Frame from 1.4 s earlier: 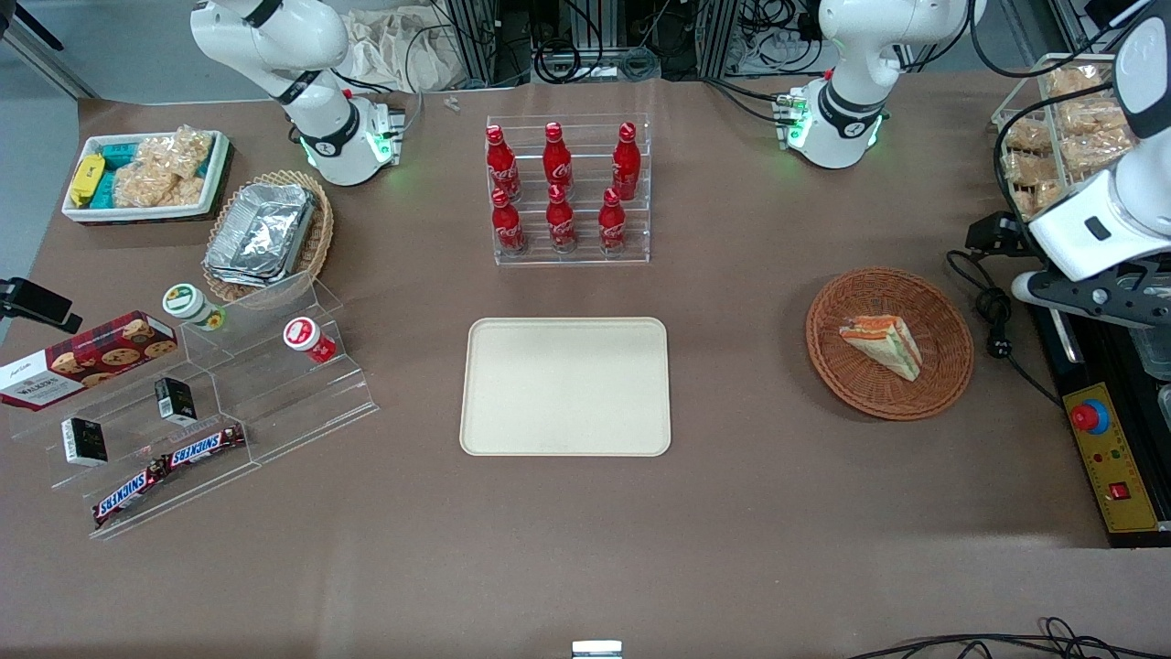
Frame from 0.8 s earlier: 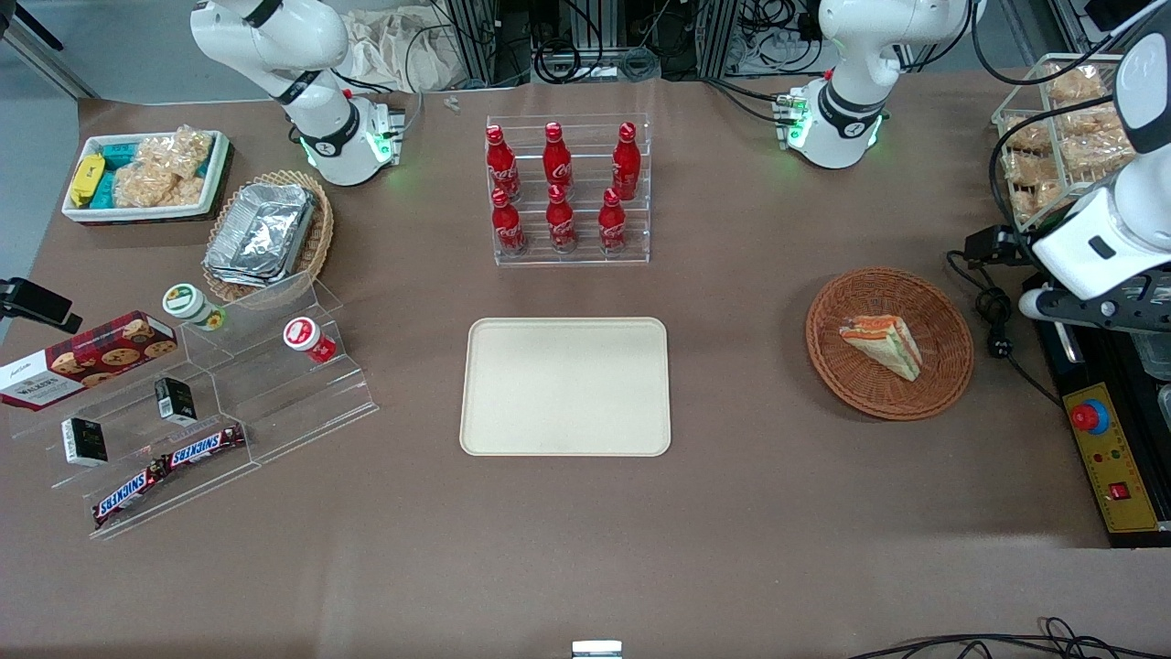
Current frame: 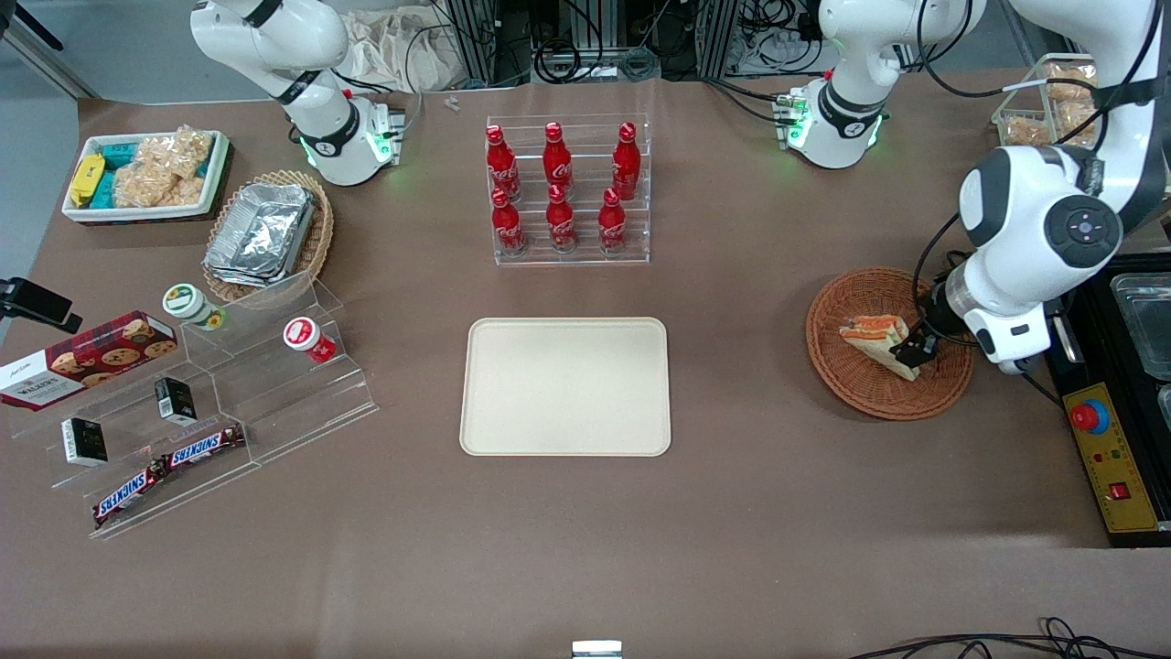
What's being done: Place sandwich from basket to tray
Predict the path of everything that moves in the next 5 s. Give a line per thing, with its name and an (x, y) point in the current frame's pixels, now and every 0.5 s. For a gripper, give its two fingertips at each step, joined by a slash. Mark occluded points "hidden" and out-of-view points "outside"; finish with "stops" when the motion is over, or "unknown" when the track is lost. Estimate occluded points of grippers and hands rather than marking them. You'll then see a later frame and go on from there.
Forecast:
gripper: (910, 359)/(930, 312) (907, 369)/(915, 320) (908, 365)/(914, 318) (895, 359)/(901, 317) (896, 355)/(898, 337) (923, 344)/(926, 334) (838, 330)/(849, 326) (664, 361)/(675, 359) (633, 373)/(643, 372) (629, 386)/(641, 385) (616, 394)/(661, 388)

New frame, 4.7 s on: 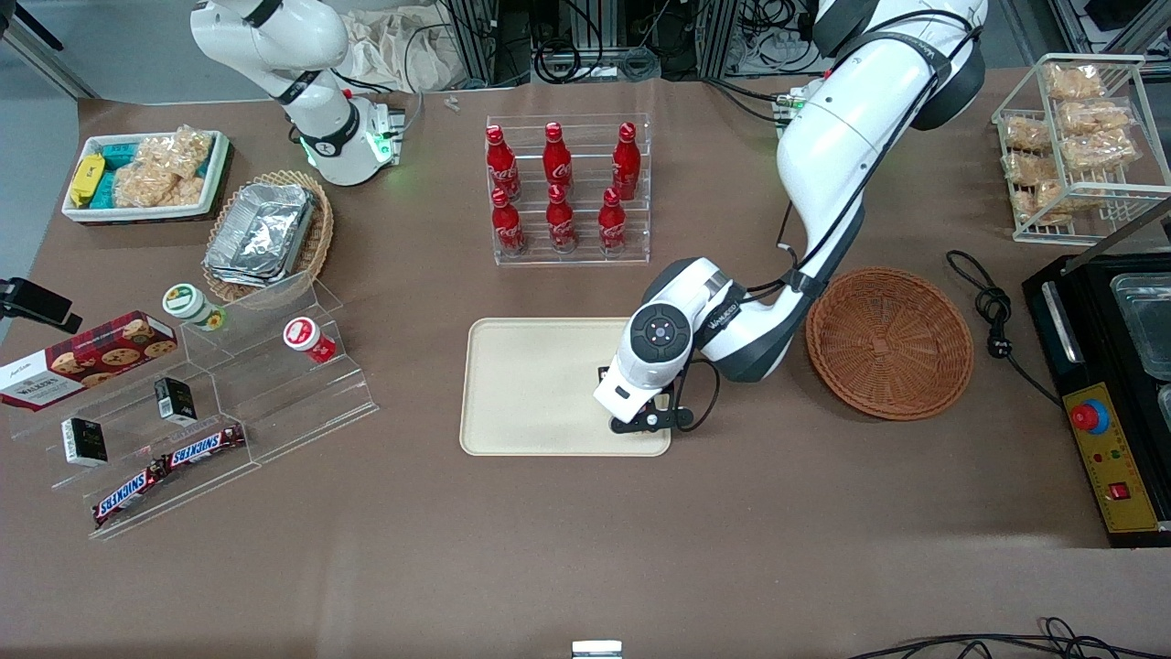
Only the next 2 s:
gripper: (624, 390)/(651, 386) (620, 399)/(670, 392) (710, 378)/(771, 368) (875, 308)/(943, 309) (968, 291)/(1042, 302)

